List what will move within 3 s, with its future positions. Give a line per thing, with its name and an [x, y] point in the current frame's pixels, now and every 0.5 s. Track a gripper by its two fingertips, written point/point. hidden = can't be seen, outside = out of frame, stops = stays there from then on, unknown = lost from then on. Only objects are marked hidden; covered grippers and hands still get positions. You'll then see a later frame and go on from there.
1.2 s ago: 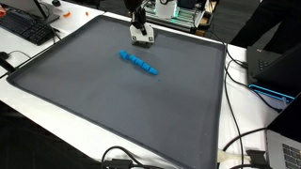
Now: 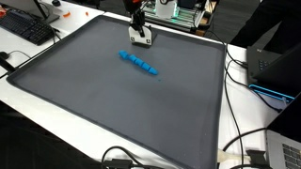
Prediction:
gripper: [143, 36]/[143, 37] [144, 37]/[144, 37] [145, 35]/[143, 39] [141, 24]/[138, 33] [134, 7]/[136, 16] outside/[143, 1] outside

